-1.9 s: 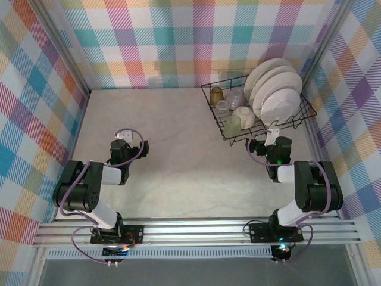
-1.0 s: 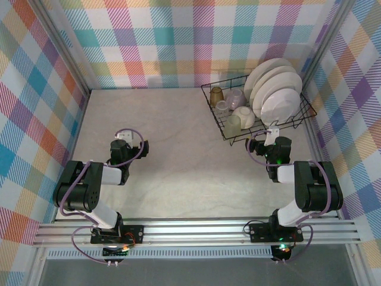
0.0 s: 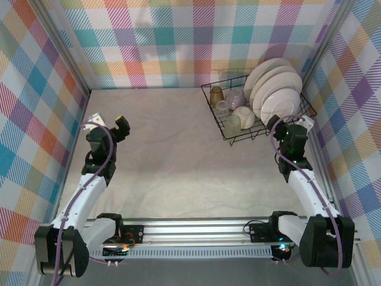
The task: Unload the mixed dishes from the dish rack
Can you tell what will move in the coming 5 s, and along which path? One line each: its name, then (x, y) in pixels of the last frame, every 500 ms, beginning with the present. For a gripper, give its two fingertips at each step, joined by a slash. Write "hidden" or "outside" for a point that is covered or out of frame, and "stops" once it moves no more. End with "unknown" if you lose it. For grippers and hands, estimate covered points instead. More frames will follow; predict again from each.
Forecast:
black wire dish rack: (258, 107) (258, 107) (258, 107) (258, 107) (258, 107) (258, 107) (258, 107) (257, 108) (246, 114) (229, 123) (211, 132)
pink, blue and brown patterned plate: (268, 81) (268, 81) (268, 81) (268, 81) (268, 81) (268, 81) (268, 81) (268, 82) (254, 87) (231, 95) (209, 102)
green and white striped plate: (273, 88) (273, 88) (273, 88) (273, 88) (273, 88) (273, 88) (273, 88) (273, 89) (260, 94) (240, 101) (220, 108)
large white plate: (277, 95) (277, 95) (277, 95) (277, 95) (277, 95) (277, 95) (277, 95) (277, 96) (265, 100) (246, 106) (227, 112)
small white plate: (280, 107) (280, 107) (280, 107) (280, 107) (280, 107) (280, 107) (280, 107) (280, 108) (270, 111) (253, 115) (236, 120)
amber cup: (217, 97) (217, 97) (217, 97) (217, 97) (217, 97) (217, 97) (217, 97) (216, 98) (205, 110) (188, 127) (171, 145)
clear glass: (221, 110) (221, 110) (221, 110) (221, 110) (221, 110) (221, 110) (221, 110) (221, 111) (213, 122) (200, 138) (188, 154)
pale green cup: (232, 126) (232, 126) (232, 126) (232, 126) (232, 126) (232, 126) (232, 126) (233, 127) (228, 137) (220, 152) (213, 166)
lilac bowl: (235, 99) (235, 99) (235, 99) (235, 99) (235, 99) (235, 99) (235, 99) (235, 100) (224, 109) (206, 123) (189, 136)
cream bowl: (243, 117) (243, 117) (243, 117) (243, 117) (243, 117) (243, 117) (243, 117) (243, 118) (235, 126) (222, 137) (210, 149)
robot's left gripper: (98, 129)/(119, 118) (112, 141)/(131, 130) (147, 146)/(164, 147) (149, 147)/(166, 150) (149, 148)/(166, 150) (150, 148)/(167, 151) stops
robot's right gripper: (278, 118)/(295, 130) (282, 123)/(292, 143) (267, 125)/(274, 143) (262, 126)/(268, 138) (260, 128)/(264, 137) (259, 130)/(262, 136) (258, 131)/(259, 131) (258, 131)/(259, 131) (259, 136)/(259, 137) (251, 147)/(251, 148) (237, 154)/(237, 154)

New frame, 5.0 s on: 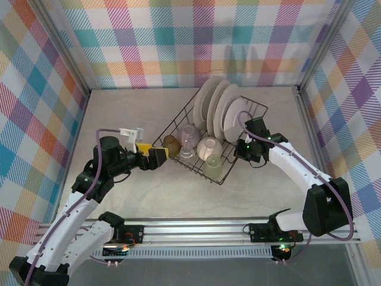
black wire dish rack: (211, 132) (192, 139) (186, 138) stops
pink, blue and brown patterned plate: (209, 102) (179, 111) (173, 113) (173, 113) (173, 113) (173, 113) (170, 110) (167, 107) (149, 89) (166, 76) (193, 100)
green and white striped plate: (220, 108) (192, 114) (185, 114) stops
large white plate: (227, 112) (201, 115) (194, 115) stops
small white plate: (236, 120) (212, 121) (205, 119) stops
amber cup: (171, 145) (160, 168) (157, 170) stops
clear glass: (188, 154) (180, 170) stops
lilac bowl: (189, 136) (172, 151) (168, 153) stops
cream bowl: (210, 149) (197, 157) (193, 157) stops
robot's left gripper: (152, 146)/(168, 150) (151, 146)/(167, 149) (150, 144)/(168, 145) (151, 131)/(169, 132) (161, 123)/(173, 123) (166, 118)/(170, 118) (169, 117)/(169, 117) (162, 112)/(162, 112) (144, 104)/(144, 104) (151, 108)/(151, 108) (177, 125)/(177, 126)
robot's right gripper: (237, 154)/(237, 154) (227, 152)/(227, 152) (223, 148)/(223, 148) (216, 131)/(234, 131) (228, 135)/(246, 137) (229, 138)/(247, 139) (229, 139)/(247, 141) (230, 140)/(249, 142) (233, 140)/(252, 142) (233, 133)/(252, 135) (236, 121)/(251, 124)

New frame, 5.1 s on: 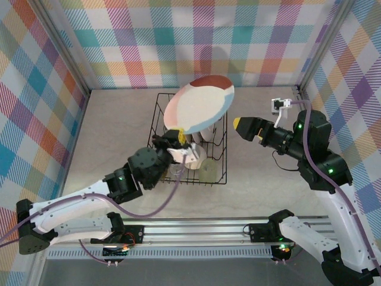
pink, blue and brown patterned plate: (199, 104) (208, 111) (205, 114) (205, 116) (206, 120) (224, 115) (247, 108) (270, 102) (268, 106) (267, 110) (267, 110)
robot's left gripper: (182, 129)/(182, 130) (193, 137)/(193, 138) (192, 140)/(192, 140) (192, 141)/(192, 141) (190, 139)/(194, 147) (167, 129)/(187, 148) (152, 113)/(179, 128) (157, 118)/(180, 128) (158, 134)/(176, 137) (160, 133)/(176, 136) (164, 132)/(178, 138)
robot's right gripper: (235, 121)/(249, 124) (228, 112)/(239, 120) (230, 113)/(235, 117) (231, 117)/(233, 118) (233, 120)/(233, 121) (236, 113)/(237, 113) (281, 91)/(281, 92) (286, 112)/(286, 113) (282, 120)/(282, 120) (284, 121)/(284, 121) (284, 118)/(284, 118)

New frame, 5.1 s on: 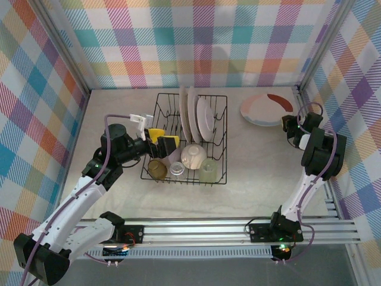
green and white striped plate: (185, 114) (185, 114) (185, 114) (185, 114) (185, 114) (185, 114) (185, 114) (185, 113) (185, 113) (183, 112) (178, 103)
robot's left gripper: (165, 132)/(178, 138) (165, 132)/(178, 139) (164, 132)/(178, 138) (163, 133)/(177, 138) (163, 135)/(179, 137) (167, 123)/(182, 123) (174, 116)/(186, 115) (179, 116)/(184, 116) (181, 116)/(181, 116) (179, 115)/(180, 115) (173, 108)/(174, 108)
robot's right gripper: (283, 118)/(283, 119) (282, 116)/(282, 121) (282, 112)/(284, 127) (284, 108)/(289, 127) (273, 112)/(279, 130) (259, 129)/(267, 139) (249, 143)/(256, 149) (247, 148)/(253, 153) stops

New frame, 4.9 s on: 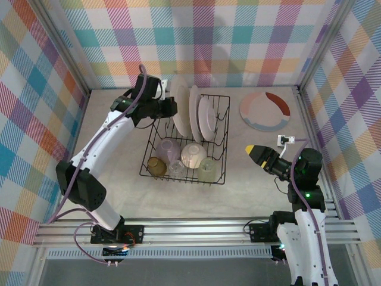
green and white striped plate: (181, 106) (166, 92) (190, 99) (199, 119) (204, 118) (205, 120) (205, 122) (204, 124) (217, 115) (233, 103) (249, 91)
robot's left gripper: (175, 109)/(176, 109) (160, 102)/(161, 102) (172, 125)/(172, 125) (185, 140)/(186, 140) (192, 141)/(192, 141) (192, 142)/(192, 143) (192, 143)/(192, 144) (192, 145)/(192, 145) (192, 145)/(192, 146) (183, 135)/(191, 153) (152, 114)/(178, 132)
robot's right gripper: (246, 148)/(253, 154) (246, 148)/(253, 154) (242, 142)/(249, 149) (242, 133)/(247, 139) (226, 133)/(233, 139) (229, 131)/(233, 135) (229, 128)/(233, 132) (232, 131)/(233, 133) (232, 132)/(233, 132) (236, 125)/(236, 125) (272, 104)/(272, 104)

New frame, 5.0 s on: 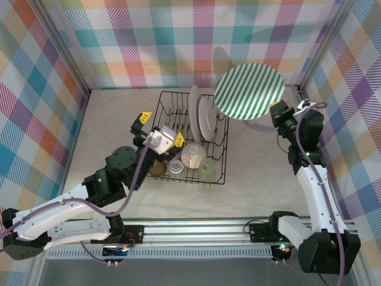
green and white striped plate: (249, 91) (255, 97) (261, 103) (267, 110) (266, 109) (265, 112) stops
robot's left gripper: (153, 115)/(178, 132) (161, 129)/(182, 141) (159, 140)/(176, 145) (164, 138)/(179, 144) (164, 138)/(178, 144) (164, 138)/(178, 144) (164, 138)/(178, 144) (163, 138)/(178, 144) (163, 138)/(177, 143) (163, 138)/(178, 143) (170, 138)/(185, 139)
robot's right gripper: (272, 104)/(272, 105) (289, 109)/(289, 110) (284, 116)/(284, 116) (283, 119)/(283, 119) (283, 119)/(283, 120) (282, 120)/(283, 127) (282, 116)/(285, 132) (278, 115)/(282, 131) (276, 112)/(280, 129) stops

